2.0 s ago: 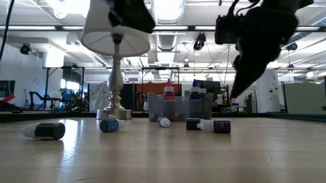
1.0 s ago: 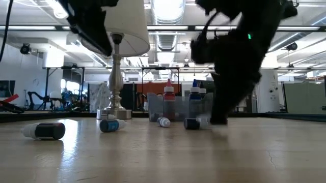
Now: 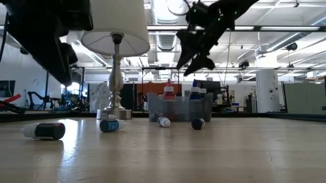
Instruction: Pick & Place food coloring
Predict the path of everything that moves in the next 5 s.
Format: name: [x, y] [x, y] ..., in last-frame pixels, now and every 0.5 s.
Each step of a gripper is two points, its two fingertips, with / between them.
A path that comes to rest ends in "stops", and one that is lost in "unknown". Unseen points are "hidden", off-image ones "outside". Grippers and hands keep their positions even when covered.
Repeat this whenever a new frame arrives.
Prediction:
black food coloring bottle: [44, 131] [44, 131] [44, 131] [111, 79] [151, 65] hidden hidden hidden hidden hidden hidden
brown food coloring bottle: [108, 117] [108, 117] [108, 117] [108, 117] [108, 117] [108, 117] [108, 117] [108, 117] [108, 117] [108, 117] [100, 118]
robot's left gripper: [67, 83]/[63, 77] [52, 90]/[36, 85] [50, 139]/[36, 141] [111, 90]/[111, 90] [164, 56]/[164, 56] [164, 61]/[167, 62] [142, 45]/[146, 46] [101, 86]/[109, 85] [101, 98]/[109, 96] [107, 108]/[115, 108] [109, 116]/[116, 115]
robot's right gripper: [177, 71]/[183, 77] [197, 57]/[204, 62] [203, 62]/[211, 66] [216, 42]/[225, 47] [228, 56]/[238, 61] [225, 55]/[235, 61] [225, 58]/[234, 64] [223, 66]/[232, 70] stops

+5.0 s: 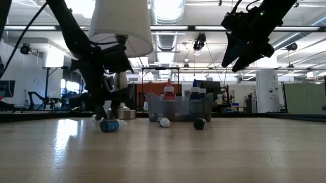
brown food coloring bottle: [100, 118] [90, 121] [108, 120] [126, 118] [130, 118] [126, 118] [122, 119] [121, 120] [120, 120] [114, 118] [123, 91]
robot's left gripper: [109, 116]/[116, 115] [108, 101]/[115, 100] [123, 99]/[124, 101] [132, 118]/[132, 118] [132, 103]/[136, 105] [138, 116]/[142, 118] [130, 96]/[135, 97] [121, 101]/[127, 102] [115, 111]/[123, 109] [115, 118]/[121, 119] [131, 94]/[132, 94]
robot's right gripper: [223, 68]/[232, 71] [227, 70]/[236, 75] [232, 74]/[239, 79] [233, 74]/[241, 80] [232, 75]/[240, 81] [231, 75]/[239, 81] [233, 78]/[242, 83] [233, 79]/[243, 84] [233, 78]/[241, 83] [236, 80]/[244, 83] [237, 81]/[245, 84]

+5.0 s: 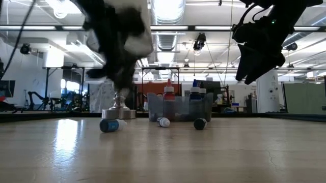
dark green food coloring bottle: [200, 124] [200, 124] [200, 124] [200, 124] [200, 124] [200, 124] [188, 80] hidden hidden hidden hidden
brown food coloring bottle: [123, 91] [160, 93] [185, 95] hidden hidden hidden hidden hidden hidden hidden hidden
robot's left gripper: [131, 94]/[132, 94] [177, 62]/[178, 62] [176, 59]/[183, 57] [135, 40]/[140, 31] [99, 43]/[105, 30] [102, 40]/[108, 28] [102, 41]/[108, 30] [88, 63]/[92, 58] [93, 55]/[98, 49] stops
robot's right gripper: [237, 81]/[245, 84] [239, 77]/[247, 81] [244, 77]/[250, 81] [238, 91]/[219, 90] [212, 117]/[193, 111] [213, 136]/[197, 132] [197, 104]/[195, 104] [185, 75]/[186, 76] [178, 67]/[181, 69] [178, 62]/[181, 64] [178, 60]/[180, 61]

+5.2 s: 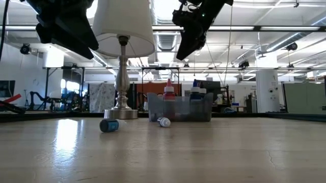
blue food coloring bottle: [113, 126] [113, 126] [113, 126] [113, 126] [113, 126] [113, 126] [113, 126] [113, 126] [107, 125] [102, 124] [118, 111]
robot's left gripper: [93, 55]/[98, 49] [93, 55]/[98, 49] [107, 46]/[114, 39] [125, 19]/[133, 7] [110, 37]/[113, 18] [116, 101]/[127, 93] [119, 112]/[130, 110] [117, 126]/[128, 125] [113, 127]/[120, 127] [106, 134]/[109, 134] [122, 119]/[123, 119]
robot's right gripper: [177, 59]/[180, 60] [188, 41]/[188, 43] [203, 39]/[203, 43] [206, 46]/[212, 53] [196, 50]/[198, 57] [240, 82]/[242, 84] [265, 99]/[267, 98] [264, 99]/[265, 99] [262, 98]/[264, 98] [262, 98]/[265, 98] [240, 70]/[243, 71]

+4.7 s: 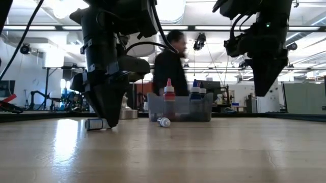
blue food coloring bottle: [100, 124] [130, 103] [160, 81] hidden hidden hidden hidden hidden hidden hidden hidden
white-capped food coloring bottle: [164, 122] [164, 122] [164, 122] [164, 122] [164, 122] [164, 122] [164, 122] [163, 122] [162, 122] [155, 119] hidden
robot's left gripper: [108, 131]/[109, 131] [155, 94]/[155, 94] [184, 53]/[185, 53] [173, 77]/[175, 77] [176, 63]/[182, 61] [160, 72]/[158, 71] [173, 101]/[166, 106] [171, 111]/[163, 116] [166, 126]/[158, 129] [160, 121]/[160, 122] [182, 23]/[183, 22]
robot's right gripper: [260, 97]/[262, 97] [236, 44]/[239, 45] [241, 26]/[242, 28] [240, 29]/[242, 31] [244, 33]/[245, 34] [251, 72]/[253, 75] [257, 60]/[255, 67] [257, 56]/[255, 64] [258, 58]/[256, 65] [259, 61]/[257, 68] [228, 31]/[235, 36]

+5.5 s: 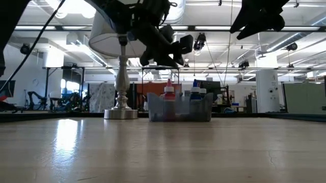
robot's left gripper: [178, 63]/[182, 62] [176, 7]/[180, 2] [125, 0]/outside outside [76, 5]/outside [73, 28]/[68, 19] [75, 44]/[70, 36] [78, 47]/[74, 40] [80, 48]/[77, 41] stops
robot's right gripper: [230, 33]/[237, 39] [234, 38]/[239, 43] [246, 23]/[251, 29] outside [266, 11]/[262, 24] [265, 56]/[268, 62] [267, 36]/[270, 44] [265, 57]/[268, 63] [258, 65]/[261, 72] [250, 46]/[252, 56] [251, 42]/[250, 52]

